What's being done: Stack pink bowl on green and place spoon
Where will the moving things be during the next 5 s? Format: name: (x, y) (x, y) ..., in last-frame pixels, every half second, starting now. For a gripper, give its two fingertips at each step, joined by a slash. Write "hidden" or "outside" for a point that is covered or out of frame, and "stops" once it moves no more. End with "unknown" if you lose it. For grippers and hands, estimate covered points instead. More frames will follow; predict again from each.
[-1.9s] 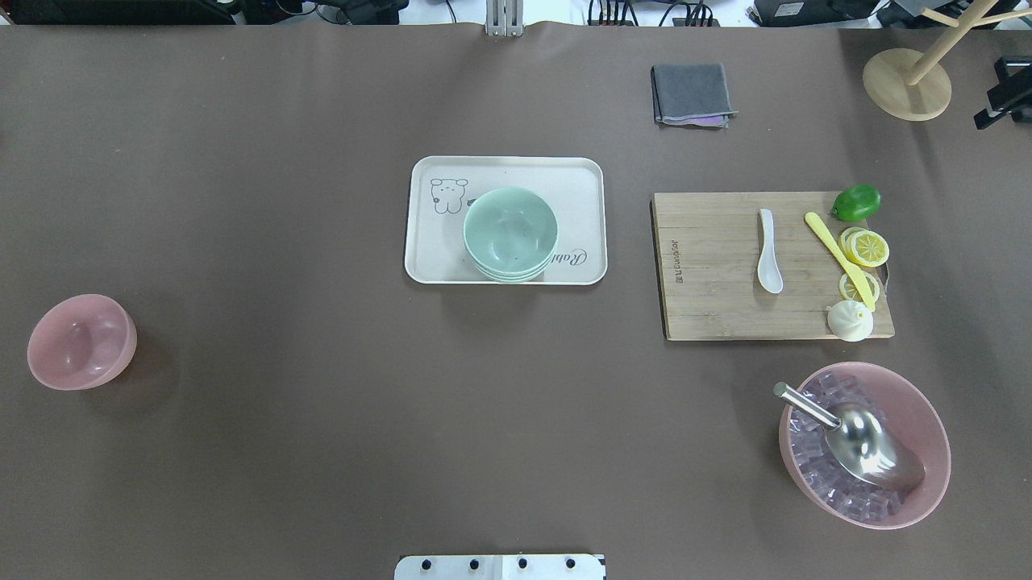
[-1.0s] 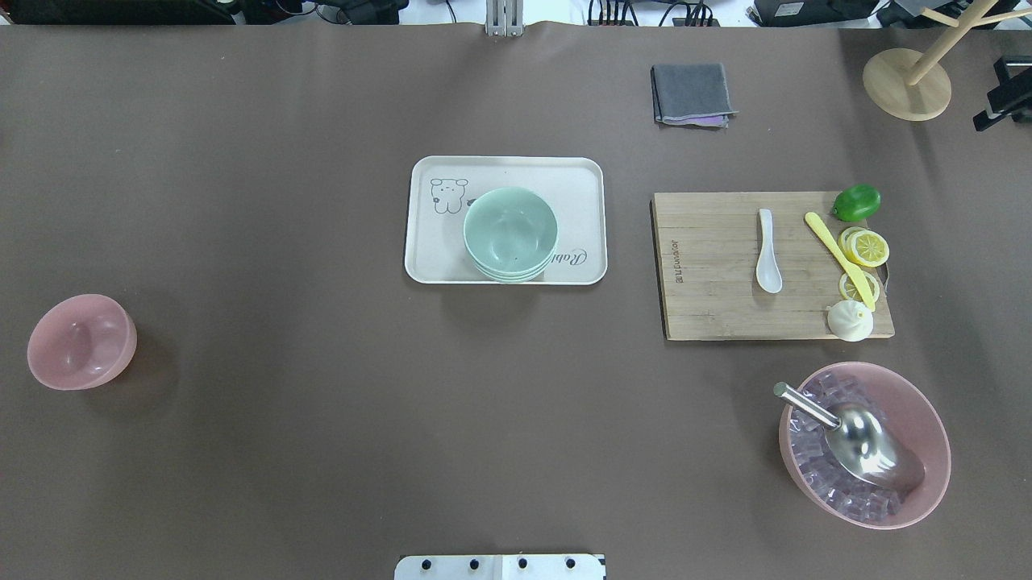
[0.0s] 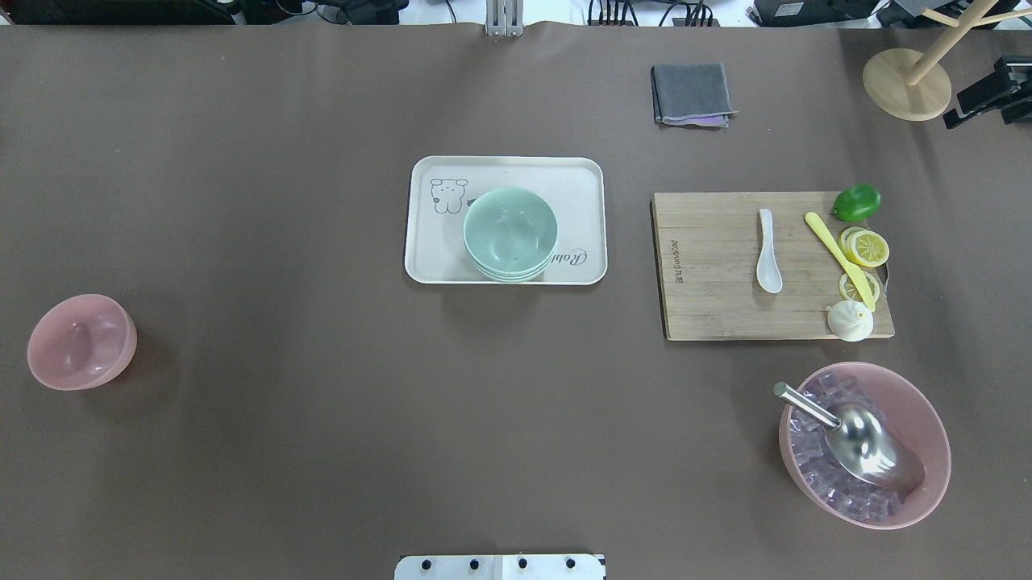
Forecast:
small pink bowl: (82, 342) (82, 342) (82, 342) (82, 342) (82, 342) (82, 342) (82, 342) (159, 280) (317, 207) (474, 180) (506, 213)
robot's left gripper: outside outside outside outside (9, 257)/(62, 265) (27, 302)/(73, 313) (36, 331)/(59, 336) (118, 282)/(120, 282) (294, 163)/(296, 163) (433, 179)/(436, 179) (466, 217)/(469, 217)
robot's right gripper: (949, 122)/(1003, 117) (912, 116)/(967, 115) (872, 118)/(928, 119) (856, 116)/(911, 117) (820, 117)/(875, 120) (781, 120)/(836, 124) (772, 123)/(827, 127) (743, 125)/(799, 130) (718, 147)/(774, 153) (717, 159)/(773, 165) (715, 162)/(771, 169)

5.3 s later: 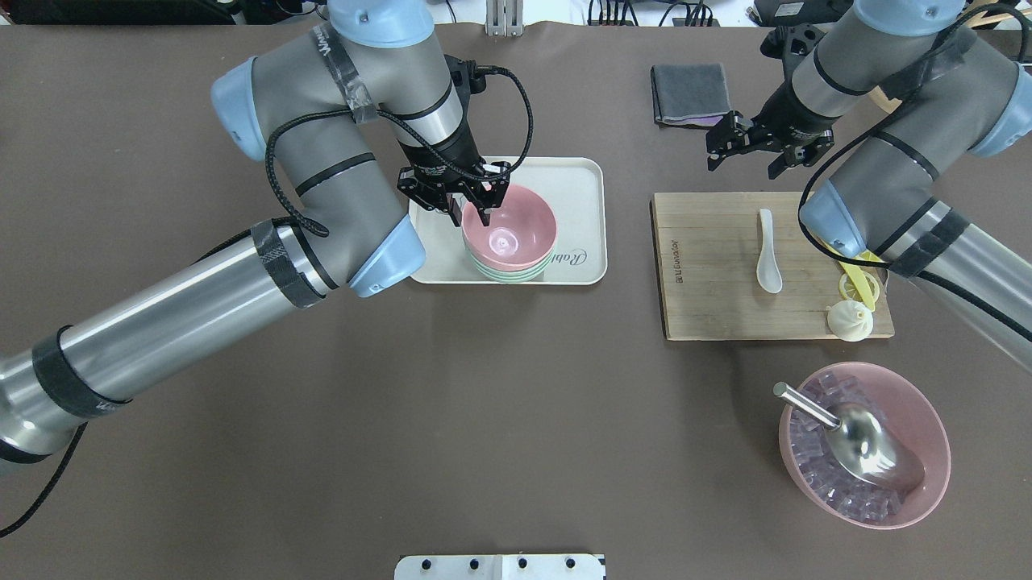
white soup spoon: (769, 255) (769, 255) (768, 254) (765, 251) (708, 236) (573, 203) (505, 192) (512, 207) (519, 222) stops
robot's left gripper: (462, 217)/(485, 216) (383, 178)/(446, 171) (372, 176)/(436, 169) (365, 170)/(430, 162) (331, 172)/(394, 165) (261, 186)/(322, 182) (253, 189)/(315, 184) (205, 170)/(267, 167) (33, 168)/(90, 182) outside outside
robot's right gripper: (711, 168)/(767, 175) (727, 204)/(780, 210) (745, 228)/(783, 234) (760, 231)/(770, 232) (687, 184)/(697, 187) (540, 140)/(550, 146) (519, 161)/(543, 174) (688, 131)/(741, 153) (899, 140)/(954, 142) (954, 157)/(1009, 153) (971, 162)/(1026, 156)

